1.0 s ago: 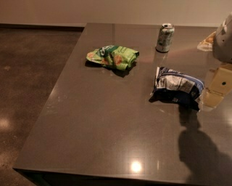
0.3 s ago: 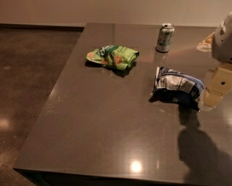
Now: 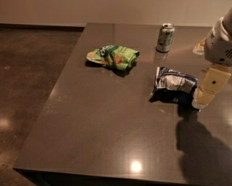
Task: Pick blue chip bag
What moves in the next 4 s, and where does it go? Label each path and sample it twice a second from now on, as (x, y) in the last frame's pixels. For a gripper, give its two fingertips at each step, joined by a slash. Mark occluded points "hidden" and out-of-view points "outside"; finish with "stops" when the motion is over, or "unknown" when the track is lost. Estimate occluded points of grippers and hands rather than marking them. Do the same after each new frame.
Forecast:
blue chip bag: (179, 88) (179, 88) (179, 88) (179, 88) (179, 88) (180, 84) (185, 76) (187, 65) (187, 57)
robot gripper: (195, 106)/(194, 51) (188, 102)/(192, 56) (182, 100)/(191, 60) (177, 100)/(185, 66) (175, 96)/(180, 72) (177, 87)/(180, 75) (181, 76)/(183, 65) (184, 66)/(186, 57) (184, 58)/(186, 49)

